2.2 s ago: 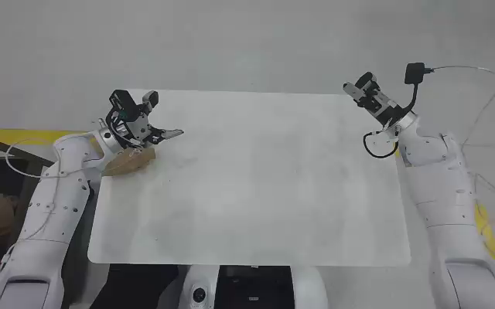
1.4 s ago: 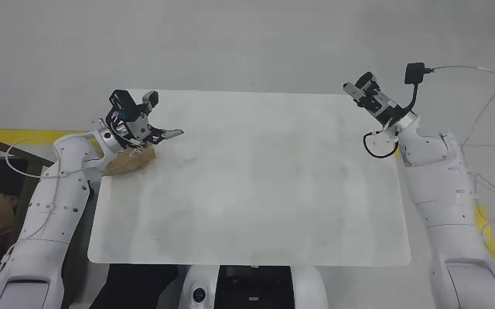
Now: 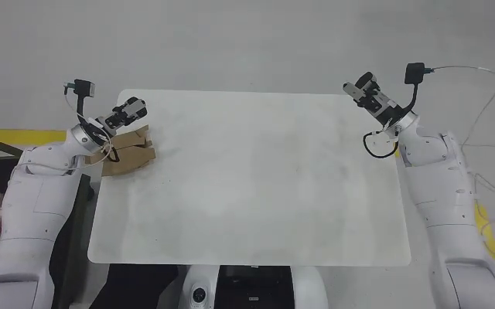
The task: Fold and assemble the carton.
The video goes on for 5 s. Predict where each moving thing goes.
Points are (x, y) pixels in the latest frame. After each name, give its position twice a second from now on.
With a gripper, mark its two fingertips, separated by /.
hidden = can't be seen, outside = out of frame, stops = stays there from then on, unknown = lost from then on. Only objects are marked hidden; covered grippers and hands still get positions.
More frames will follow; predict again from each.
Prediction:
brown cardboard carton: (121, 151) (121, 151) (121, 151) (121, 151) (121, 151) (121, 151) (124, 148) (123, 128) (150, 112) (197, 104) (240, 143)
robot's left gripper: (143, 104)/(143, 103) (142, 104)/(142, 102) (98, 109)/(88, 97) (48, 136)/(32, 116) (56, 167)/(52, 147) (78, 167)/(80, 151) (94, 153)/(95, 149) (80, 127)/(80, 127) (107, 92)/(107, 91) (161, 87)/(161, 86) (226, 117)/(225, 117)

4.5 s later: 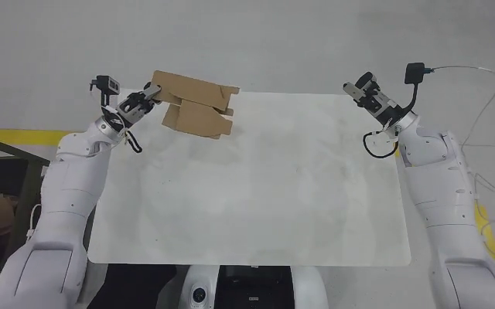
brown cardboard carton: (197, 104) (240, 143) (255, 168) (254, 173) (253, 179) (253, 187) (252, 195) (254, 198) stops
robot's left gripper: (161, 87)/(161, 86) (226, 117)/(225, 117) (236, 136)/(236, 136) (235, 139)/(235, 139) (235, 139)/(235, 139) (238, 144)/(238, 144) (245, 157)/(245, 157) (249, 157)/(249, 157) (253, 160)/(253, 160) stops
robot's right gripper: (345, 87)/(357, 76) (345, 87)/(357, 76) (345, 87)/(357, 76) (345, 87)/(357, 76) (343, 91)/(354, 82) (313, 141)/(310, 133) (298, 159)/(291, 157) (293, 162)/(288, 159) (283, 175)/(279, 172) (273, 180)/(271, 178) (267, 182)/(267, 182)

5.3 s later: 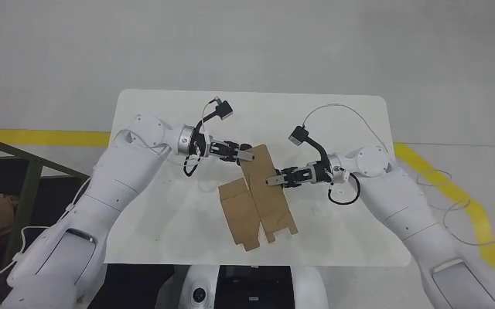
brown cardboard carton: (257, 199) (261, 188) (267, 151) (277, 136) (280, 133) (284, 132) (284, 131) (284, 135) (277, 148) (270, 161) (262, 169)
robot's left gripper: (255, 158)/(255, 158) (241, 148)/(244, 149) (233, 143)/(235, 143) (236, 145)/(238, 147) (236, 145)/(238, 147) (241, 147)/(243, 143) (250, 138)/(249, 130) (257, 135)/(257, 131) (253, 130)/(253, 129) (243, 145)/(243, 145) (234, 161)/(234, 161)
robot's right gripper: (266, 182)/(266, 182) (272, 174)/(272, 174) (287, 137)/(286, 137) (294, 130)/(294, 130) (294, 130)/(294, 130) (304, 129)/(304, 129) (301, 133)/(301, 133) (303, 132)/(303, 132) (305, 129)/(300, 133) (343, 123)/(321, 130) (333, 152)/(313, 157)

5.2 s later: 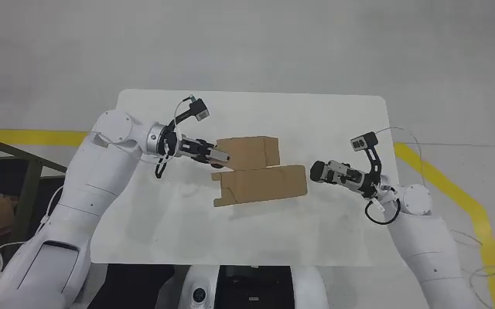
robot's left gripper: (230, 159)/(230, 159) (234, 164)/(234, 164) (237, 164)/(237, 164) (238, 164)/(238, 164) (238, 161)/(238, 161) (237, 158)/(237, 157) (229, 153)/(225, 148) (229, 148)/(222, 145) (235, 152)/(225, 151) (238, 154)/(233, 153) (238, 154)/(237, 154)
robot's right gripper: (331, 164)/(309, 168) (313, 176)/(296, 179) (299, 179)/(289, 180) (294, 182)/(286, 182) (286, 183)/(285, 183) (285, 183)/(284, 183) (286, 181)/(286, 181) (286, 181)/(286, 181) (284, 183)/(284, 183) stops

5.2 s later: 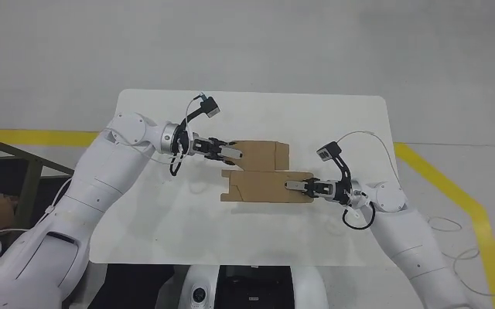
brown cardboard carton: (265, 174) (265, 172) (265, 170) (265, 170) (266, 174) (268, 177) (269, 179) stops
robot's left gripper: (241, 156)/(241, 156) (242, 156)/(242, 156) (242, 156)/(242, 156) (245, 162)/(245, 162) (247, 164)/(247, 164) (247, 165)/(247, 165) (247, 168)/(247, 168) (250, 169)/(250, 169) (251, 169)/(251, 169) (252, 172)/(252, 172) (248, 170)/(245, 168)
robot's right gripper: (285, 184)/(285, 184) (285, 185)/(285, 185) (300, 174)/(293, 175) (334, 161)/(312, 152) (315, 176)/(289, 165) (303, 175)/(277, 169) (287, 168)/(273, 167) (279, 170)/(270, 169) (273, 172)/(270, 172) stops

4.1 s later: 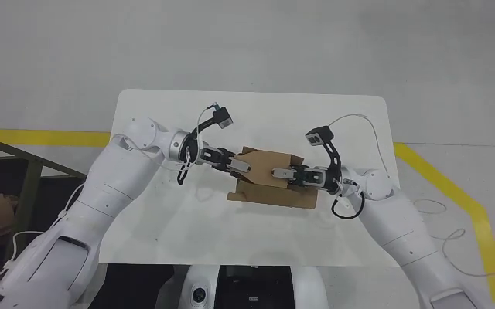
brown cardboard carton: (270, 179) (271, 180) (271, 182) (270, 184) (268, 186) (267, 188) (270, 185) (267, 187) (261, 194) (258, 198) (262, 192)
robot's left gripper: (251, 170)/(251, 170) (252, 172)/(252, 172) (248, 170)/(242, 167) (251, 173)/(231, 164) (261, 177)/(248, 174) (265, 180)/(256, 179) (253, 173)/(241, 168) (246, 165)/(234, 160) (247, 164)/(237, 158) (251, 165)/(239, 160) (250, 159)/(241, 156)
robot's right gripper: (272, 172)/(270, 172) (271, 172)/(271, 172) (270, 175)/(270, 175) (267, 177)/(267, 177) (264, 181)/(264, 181) (263, 183)/(263, 183) (270, 176)/(270, 176) (265, 183)/(265, 183) (258, 192)/(258, 192) (254, 195)/(253, 194) (257, 188)/(257, 188)

